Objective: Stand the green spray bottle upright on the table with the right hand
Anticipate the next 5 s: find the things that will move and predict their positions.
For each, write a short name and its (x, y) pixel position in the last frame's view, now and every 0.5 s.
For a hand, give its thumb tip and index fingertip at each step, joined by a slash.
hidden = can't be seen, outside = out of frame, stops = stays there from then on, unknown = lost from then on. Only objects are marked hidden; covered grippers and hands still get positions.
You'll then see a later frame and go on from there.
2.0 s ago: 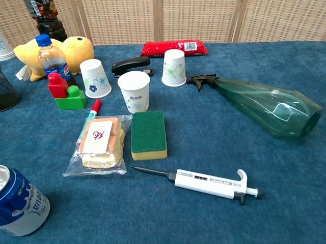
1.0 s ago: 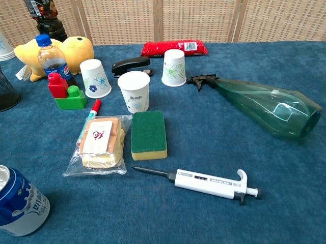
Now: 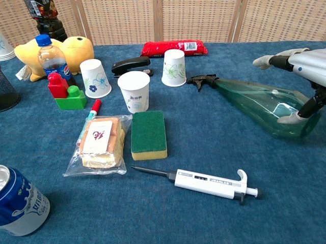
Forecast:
green spray bottle: (267, 106) (275, 94) (278, 88) (279, 86) (279, 86) (279, 86) (281, 87) (281, 90) (279, 83) (278, 60) (281, 46)
right robot hand: (279, 120)/(254, 64) (303, 112)/(278, 60) (316, 99)/(292, 51) (299, 100)/(274, 52) (257, 95)/(238, 55) (241, 97)/(230, 68) (241, 96)/(235, 75) (239, 94)/(236, 77) (238, 75)/(239, 56) (247, 31)/(259, 12) (271, 6)/(283, 2)

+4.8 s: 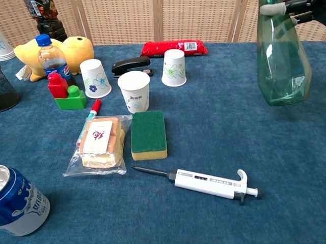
green spray bottle: (280, 51) (282, 39) (294, 38) (306, 49) (312, 59) (315, 65) (316, 67) (318, 70) (320, 73) (322, 75) (323, 76)
right robot hand: (261, 10)/(275, 2) (285, 0)/(294, 1) (306, 1)/(317, 2) (307, 5)/(321, 6) (314, 16)/(324, 15) (320, 24)/(325, 21) outside outside outside outside outside

